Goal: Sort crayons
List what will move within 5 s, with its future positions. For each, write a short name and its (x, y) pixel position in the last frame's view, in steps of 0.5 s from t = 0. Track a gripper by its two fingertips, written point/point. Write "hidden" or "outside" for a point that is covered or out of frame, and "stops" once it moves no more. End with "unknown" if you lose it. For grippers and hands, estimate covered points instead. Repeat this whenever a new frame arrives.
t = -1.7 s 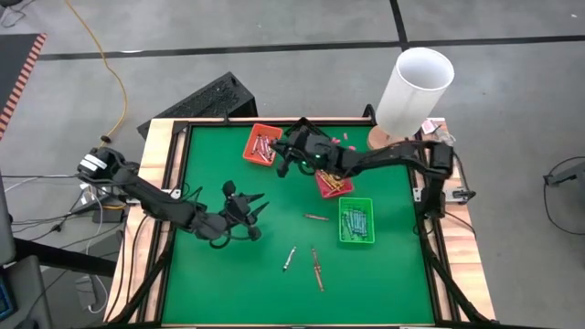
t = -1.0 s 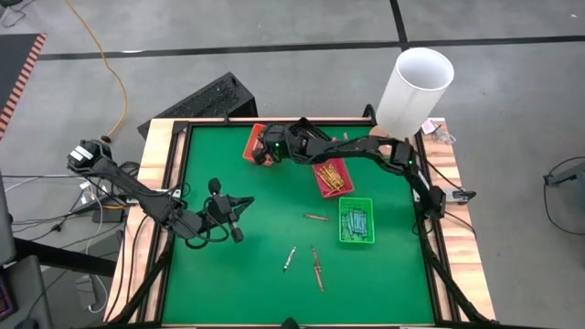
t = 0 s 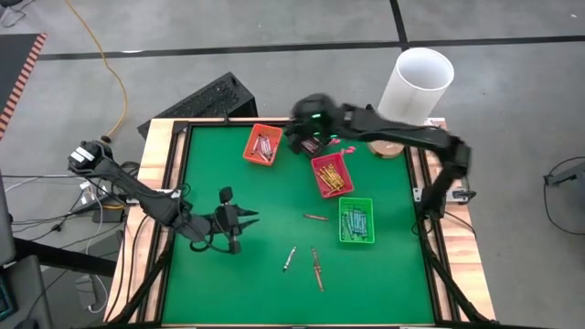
white crayon: (290, 259) (290, 259) (290, 259) hidden hidden hidden (303, 250) (286, 233) (281, 229) stops
robot's left gripper: (259, 214)/(259, 218) (281, 228)/(283, 240) (289, 245)/(294, 255) (286, 258)/(292, 267) (285, 263)/(288, 268) (288, 267)/(288, 267) (295, 255)/(295, 255) (280, 236)/(280, 236) (277, 235)/(277, 235) (281, 232)/(281, 232) (281, 231)/(281, 231)
robot's right gripper: (283, 127)/(287, 121) (334, 117)/(338, 110) (334, 130)/(338, 122) (331, 143)/(335, 135) (331, 150)/(335, 141) (331, 150)/(335, 141) (336, 154)/(339, 145) (361, 175)/(365, 165) (356, 201)/(361, 193) (317, 225)/(319, 216) (297, 231)/(297, 219)

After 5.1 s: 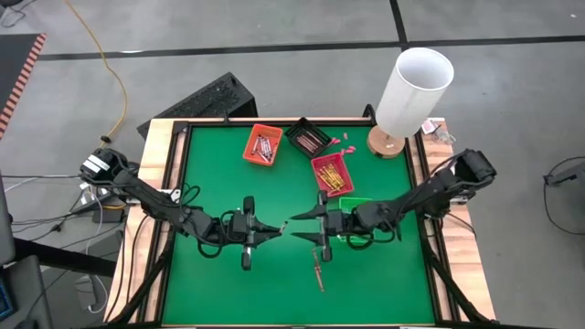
white crayon: (282, 228) (282, 228) (282, 228) (281, 175) (280, 139) (261, 140) (259, 144) stops
robot's left gripper: (281, 231)/(281, 231) (281, 231)/(281, 231) (281, 228)/(281, 229) (266, 203)/(272, 213) (261, 199)/(267, 209) (259, 202)/(265, 211) (259, 203)/(265, 212) (269, 210)/(273, 220) (306, 220)/(306, 231) (316, 211)/(315, 221) (309, 211)/(308, 221)
robot's right gripper: (293, 233)/(292, 219) (278, 232)/(278, 217) (278, 223)/(278, 223) (276, 180)/(276, 180) (282, 136)/(282, 136) (263, 138)/(263, 138) (262, 143)/(266, 141) (296, 128)/(300, 122) (370, 140)/(373, 133) (376, 160)/(379, 152) (368, 171)/(370, 162)

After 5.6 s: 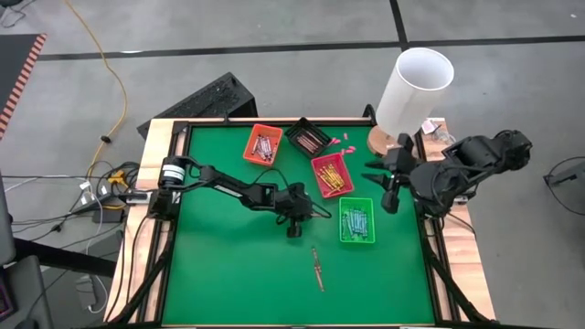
pinkish-brown crayon: (317, 216) (312, 207) (291, 199) (278, 201) (278, 205) (277, 209) (276, 209) (274, 200) (276, 191) (278, 177) (286, 150)
robot's left gripper: (304, 215)/(304, 215) (314, 209)/(314, 209) (280, 202)/(280, 202) (280, 206)/(280, 207) (280, 211)/(280, 211) (276, 215)/(276, 215) (276, 215)/(276, 215) (275, 209)/(275, 209) (277, 196)/(277, 197) (280, 184)/(280, 184) (281, 167)/(285, 176)
robot's right gripper: (362, 176)/(364, 167) (370, 176)/(374, 167) (367, 193)/(372, 186) (348, 195)/(354, 190) (300, 220)/(303, 211) (279, 225)/(279, 216) (277, 219)/(277, 209) (275, 206)/(277, 196) (275, 190)/(275, 180) (274, 175)/(274, 174) (277, 147)/(277, 147)

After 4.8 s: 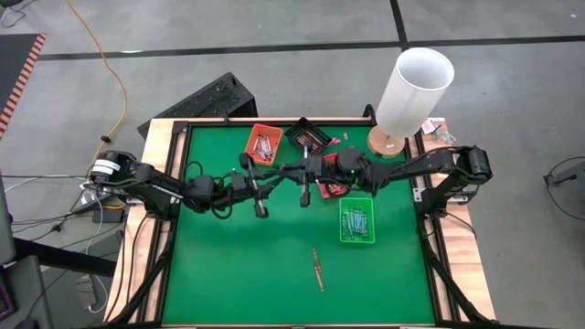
pinkish-brown crayon: (279, 169) (296, 122) (300, 136) (302, 140) (306, 141) stops
pinkish-brown crayon: (315, 259) (315, 259) (315, 259) (315, 259) (315, 259) (315, 259) (315, 259) (316, 255) (318, 240) (320, 224) (310, 206)
robot's left gripper: (282, 175)/(283, 179) (277, 163)/(283, 172) (276, 166)/(282, 175) (276, 169)/(282, 178) (291, 195)/(291, 206) (320, 232)/(313, 242) (323, 252)/(315, 258) (318, 255)/(310, 261) (313, 256)/(312, 256) (319, 232)/(319, 232) (302, 192)/(302, 192)
robot's right gripper: (274, 166)/(274, 166) (291, 122)/(291, 122) (302, 133)/(302, 133) (303, 133)/(307, 130) (310, 127)/(314, 120) (331, 139)/(334, 132) (329, 150)/(332, 142) (329, 150)/(332, 143) (328, 151)/(330, 144) (333, 148)/(336, 140) (334, 155)/(336, 146)

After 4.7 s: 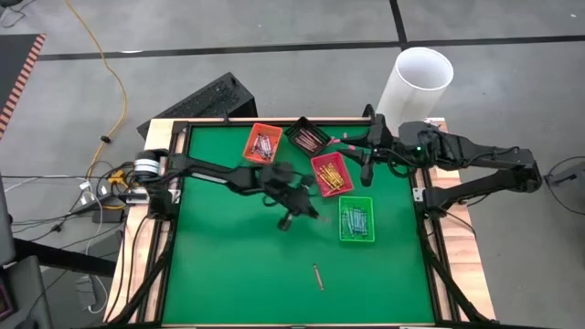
pinkish-brown crayon: (321, 218) (302, 198) (283, 178) (277, 172) (278, 171) (279, 168) (285, 159) (295, 148) (303, 139) stops
robot's left gripper: (317, 217)/(317, 217) (287, 179)/(287, 179) (274, 176)/(274, 176) (274, 175)/(274, 175) (274, 175)/(274, 175) (275, 174)/(275, 176) (274, 159)/(278, 167) (271, 161)/(275, 169) (271, 166)/(275, 173) (270, 170)/(274, 177) (283, 192)/(283, 201)
robot's right gripper: (337, 149)/(340, 141) (326, 161)/(328, 152) (302, 174)/(302, 165) (280, 179)/(280, 162) (273, 178)/(273, 166) (273, 172)/(273, 172) (281, 142)/(281, 142) (306, 119)/(307, 119) (305, 130)/(305, 130) (300, 133)/(304, 129) (311, 120)/(316, 112)

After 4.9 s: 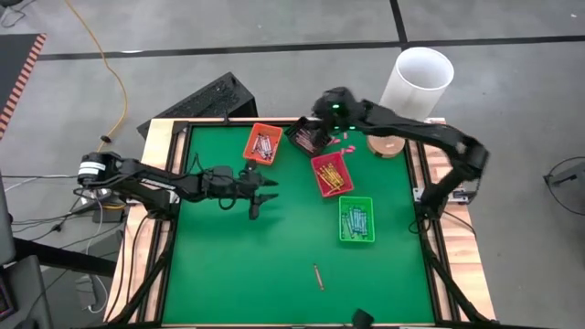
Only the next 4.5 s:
pinkish-brown crayon: (318, 277) (318, 277) (318, 277) (318, 277) (318, 277) (321, 270) (322, 261) (305, 229) (279, 186) (265, 171)
robot's left gripper: (278, 185)/(279, 194) (313, 233)/(307, 242) (320, 268)/(311, 273) (323, 269)/(315, 275) (323, 268)/(315, 274) (316, 271)/(316, 271) (319, 256)/(319, 256) (299, 227)/(299, 227) (277, 186)/(277, 186) (258, 171)/(258, 171)
robot's right gripper: (305, 124)/(311, 116) (332, 115)/(337, 106) (334, 124)/(339, 115) (334, 127)/(338, 118) (331, 133)/(335, 123) (331, 133)/(335, 123) (333, 127)/(337, 117) (345, 122)/(350, 111) (333, 136)/(336, 125) (308, 154)/(310, 143)

